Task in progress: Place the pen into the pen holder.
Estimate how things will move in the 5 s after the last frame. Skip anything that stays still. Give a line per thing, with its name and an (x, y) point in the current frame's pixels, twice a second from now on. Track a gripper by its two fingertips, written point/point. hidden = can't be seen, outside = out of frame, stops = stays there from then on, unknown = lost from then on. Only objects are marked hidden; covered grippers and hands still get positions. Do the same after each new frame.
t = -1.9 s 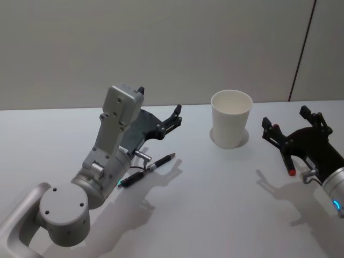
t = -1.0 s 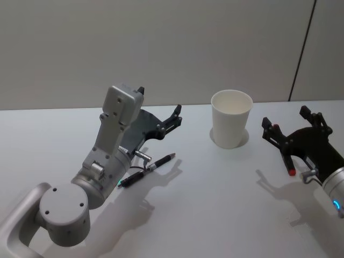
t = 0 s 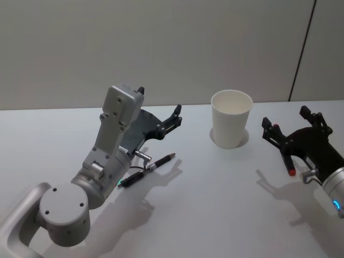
robot's right gripper: (264, 119)/(301, 108) (272, 122)/(309, 111) (289, 128)/(326, 119) (293, 129)/(330, 123) (286, 129)/(322, 123) (273, 135)/(308, 131) (261, 142)/(294, 138) (262, 144)/(296, 142) (263, 145)/(296, 143) (264, 145)/(294, 143) (266, 145)/(293, 143)

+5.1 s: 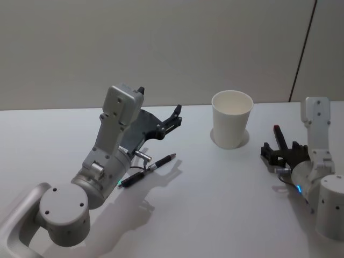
black marker with red ends: (284, 150) (284, 149) (283, 149) (284, 138) (289, 114) (283, 90) (265, 69) (248, 51) (235, 55) (221, 58) (216, 64)
robot's right gripper: (266, 145)/(293, 143) (272, 143)/(291, 142) (279, 142)/(285, 142) (279, 136)/(286, 136) (285, 113)/(292, 112) (290, 85)/(297, 83) (272, 54)/(280, 52) (245, 55)/(252, 52) (227, 58)/(233, 55) (217, 61)/(223, 57) (212, 64)/(218, 61)

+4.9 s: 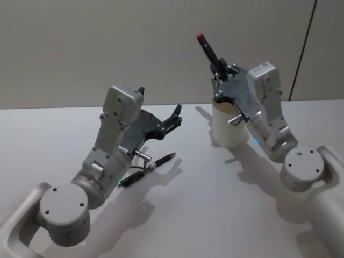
black marker with red ends: (215, 61) (223, 87) (223, 102) (222, 105) stops
robot's left gripper: (143, 91)/(177, 108) (143, 91)/(177, 108) (143, 91)/(177, 108) (143, 91)/(177, 108) (143, 91)/(177, 108) (143, 91)/(177, 108) (143, 91)/(177, 108) (143, 91)/(177, 108) (143, 91)/(177, 108) (143, 94)/(177, 111) (133, 104)/(165, 122)
robot's right gripper: (213, 64)/(219, 60) (208, 67)/(219, 59) (200, 71)/(226, 56) (198, 71)/(230, 52) (214, 74)/(248, 56) (231, 84)/(267, 68) (249, 97)/(286, 83) (263, 115)/(299, 103) (265, 119)/(301, 108) stops

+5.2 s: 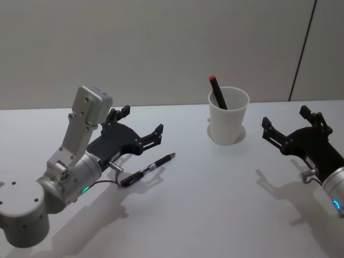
robot's left gripper: (129, 109)/(160, 128) (133, 123)/(161, 145) (142, 137)/(165, 160) (145, 145)/(167, 167) (143, 152)/(165, 172) (137, 158)/(159, 177) (135, 159)/(157, 177) (136, 161)/(153, 175) (137, 162)/(152, 174) (140, 166)/(153, 176) (143, 167)/(153, 176)

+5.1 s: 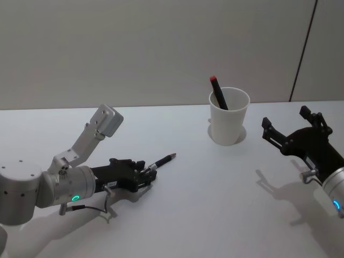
black ballpoint pen with silver tip: (147, 170) (148, 173) (148, 157) (147, 142) (165, 131) (182, 120) (200, 109) (211, 111) (215, 111) stops
robot's left gripper: (143, 167)/(153, 176) (145, 170)/(149, 173) (146, 167)/(149, 170) (145, 143)/(149, 146) (148, 112)/(153, 114) (167, 104)/(171, 107) (193, 109)/(197, 113) (206, 111)/(209, 115) (209, 111)/(213, 116) stops
robot's right gripper: (264, 119)/(301, 108) (264, 119)/(301, 108) (264, 119)/(301, 108) (264, 119)/(301, 108) (264, 119)/(301, 108) (264, 119)/(301, 108) (264, 119)/(301, 108) (264, 119)/(301, 108) (257, 122)/(291, 110) (252, 128)/(283, 116) (256, 122)/(281, 115)

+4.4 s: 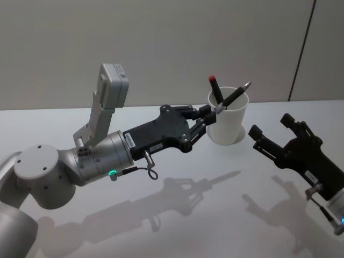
robot's right gripper: (252, 127)/(283, 116) (255, 123)/(281, 116) (259, 106)/(279, 107) (252, 95)/(271, 99) (235, 91)/(255, 96) (223, 88)/(242, 92) (216, 89)/(234, 93) (215, 90)/(232, 95) (218, 91)/(227, 94) (222, 94)/(225, 95) (223, 94)/(225, 95)

